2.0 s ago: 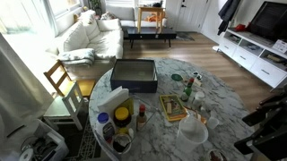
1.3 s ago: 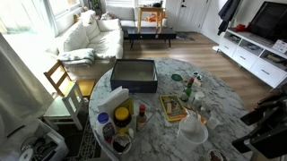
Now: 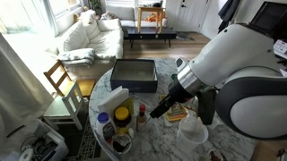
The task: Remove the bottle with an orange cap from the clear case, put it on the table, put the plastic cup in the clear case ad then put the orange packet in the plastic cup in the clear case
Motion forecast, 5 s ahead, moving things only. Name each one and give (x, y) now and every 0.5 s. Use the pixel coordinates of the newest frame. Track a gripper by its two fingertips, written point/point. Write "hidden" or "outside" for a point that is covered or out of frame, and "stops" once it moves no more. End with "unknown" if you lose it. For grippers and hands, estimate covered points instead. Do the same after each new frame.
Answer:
sauce bottle with orange cap: (141, 118) (141, 118) (141, 118) (141, 118) (141, 117) (141, 117) (144, 108) (141, 98) (147, 82) (159, 77) (162, 97)
gripper: (163, 103)/(152, 116) (162, 107)/(150, 118) (155, 107)/(143, 118) (151, 107)/(141, 117) (144, 108)/(139, 113) (141, 108)/(137, 112) (144, 99)/(140, 102) (143, 88)/(139, 91) (147, 71)/(143, 73) (163, 63)/(159, 65) (163, 88)/(159, 91)

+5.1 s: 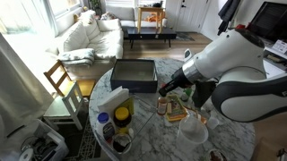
sauce bottle with orange cap: (162, 101) (163, 103) (165, 102) (164, 109) (165, 113) stops
gripper: (163, 90)/(160, 93) (164, 93)/(160, 96) (166, 93)/(162, 95) (165, 100)/(161, 102) (166, 96)/(159, 101) (169, 90)/(157, 98) (179, 87)/(166, 95) (199, 89)/(191, 99) (209, 109)/(205, 122) (206, 117)/(202, 133) (200, 116)/(195, 128)

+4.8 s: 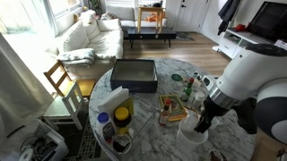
large translucent plastic cup: (192, 133) (192, 133) (190, 132) (182, 122) (170, 108) (156, 103) (149, 104) (146, 107) (143, 112) (141, 114) (141, 114)
gripper: (203, 115)/(197, 130) (197, 119)/(194, 125) (195, 122)/(194, 123) (188, 114)/(188, 115) (177, 95)/(177, 96) (163, 89)/(162, 90) (159, 96)/(158, 96) (155, 98)/(152, 100) (157, 90)/(146, 97) (177, 78)/(164, 85) (213, 86)/(196, 91)

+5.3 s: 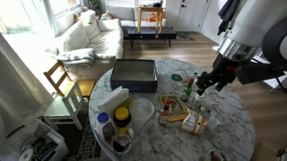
gripper: (217, 90)/(200, 94) (217, 97)/(201, 101) (217, 113)/(203, 115) (209, 111)/(197, 112) (203, 115)/(194, 115) (198, 119)/(196, 119) (196, 119)/(196, 119) (197, 112)/(192, 113) (201, 113)/(191, 113) (197, 120)/(189, 120) (192, 119)/(191, 119)

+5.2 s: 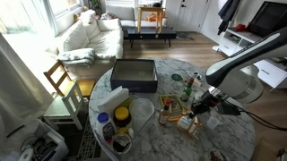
orange and white packet: (189, 123) (187, 106) (186, 90) (169, 89) (152, 89) (146, 87) (140, 88) (139, 92) (142, 93) (142, 98) (141, 103)
gripper: (191, 117)/(190, 117) (188, 100)/(187, 100) (190, 78)/(190, 78) (175, 83)/(175, 83) (153, 79)/(153, 79) (153, 78)/(152, 78) (144, 80)/(144, 80) (143, 86)/(143, 86) (144, 85)/(144, 86) (144, 94)/(144, 94) (146, 97)/(146, 97)

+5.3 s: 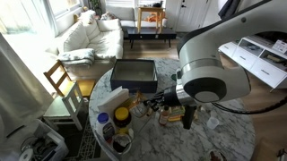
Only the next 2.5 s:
gripper: (145, 103)/(145, 103) (144, 106)/(142, 109) (145, 94)/(137, 103) (146, 96)/(135, 106) (151, 94)/(140, 101) (154, 83)/(144, 87)

